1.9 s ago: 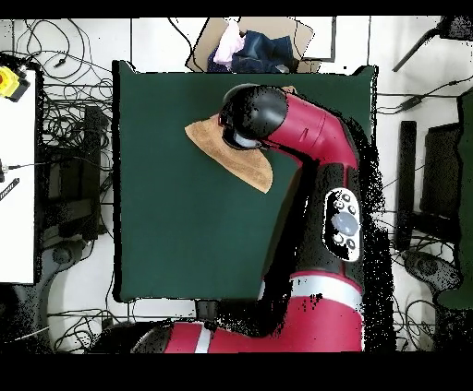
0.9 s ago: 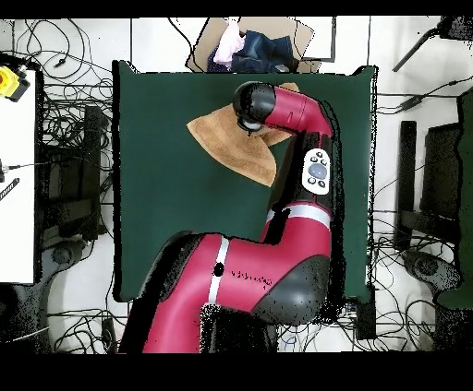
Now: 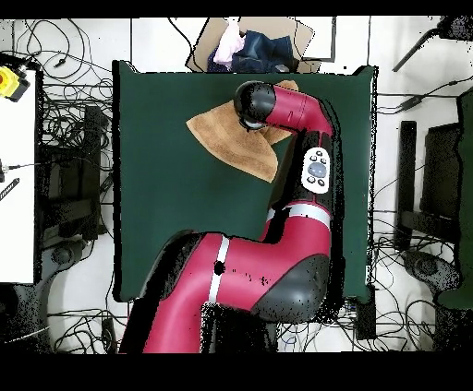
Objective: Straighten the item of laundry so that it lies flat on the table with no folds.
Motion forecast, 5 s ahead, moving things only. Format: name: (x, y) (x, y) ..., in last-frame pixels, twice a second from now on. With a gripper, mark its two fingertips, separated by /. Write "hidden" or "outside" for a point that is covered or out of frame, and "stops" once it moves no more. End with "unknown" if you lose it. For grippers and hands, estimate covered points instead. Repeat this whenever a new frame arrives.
tan towel: (247, 127) (247, 127) (248, 124) (252, 106) (257, 100) stops
gripper: (251, 105)/(263, 107) (251, 104)/(264, 106) (252, 101)/(265, 104) (258, 82)/(270, 85) (271, 67)/(283, 69) (277, 68)/(280, 69) (279, 69)/(279, 69) stops

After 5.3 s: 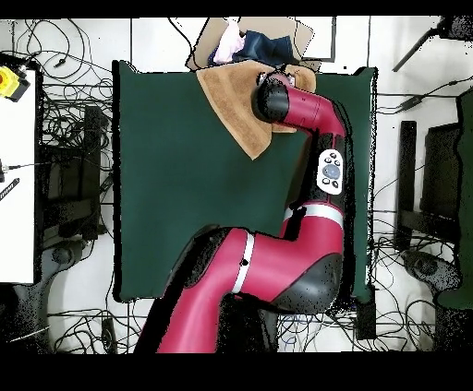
gripper: (276, 75)/(276, 75) (272, 86)/(272, 86) (268, 90)/(268, 90) (265, 96)/(265, 96) (264, 99)/(264, 99) (262, 104)/(262, 104) (254, 116)/(254, 116) (252, 103)/(252, 103) (260, 100)/(260, 100) (260, 112)/(260, 112) (260, 119)/(260, 119)

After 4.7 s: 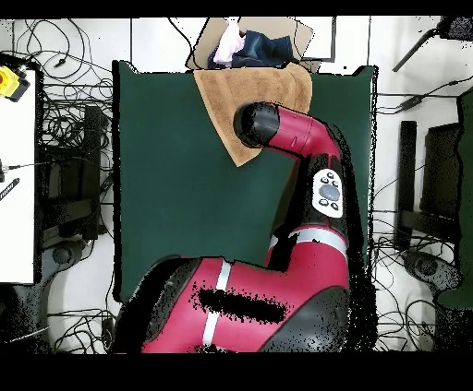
gripper: (259, 118)/(259, 118) (260, 119)/(260, 119) (257, 116)/(257, 116) (254, 108)/(254, 108) (252, 106)/(252, 106) (226, 143)/(226, 143) (211, 159)/(211, 159) (207, 163)/(207, 163) (240, 127)/(240, 127) (250, 118)/(250, 118) (246, 128)/(246, 128)

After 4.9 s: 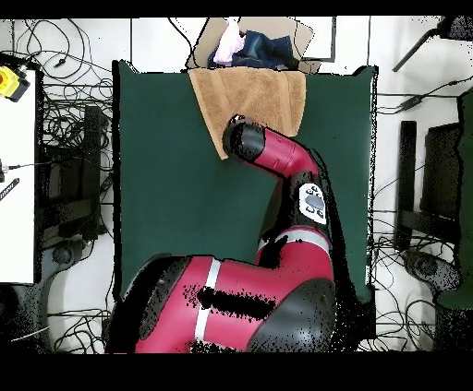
tan towel: (248, 105) (249, 105) (248, 104) (245, 105) (242, 105) (239, 105) (238, 105) (235, 107) stops
gripper: (246, 127)/(246, 127) (245, 127)/(245, 127) (244, 128)/(244, 128) (237, 131)/(237, 131) (228, 133)/(228, 133) (227, 133)/(227, 133) (225, 133)/(225, 133) (216, 136)/(216, 136) (204, 156)/(204, 156) (200, 166)/(200, 166) (203, 161)/(203, 161)

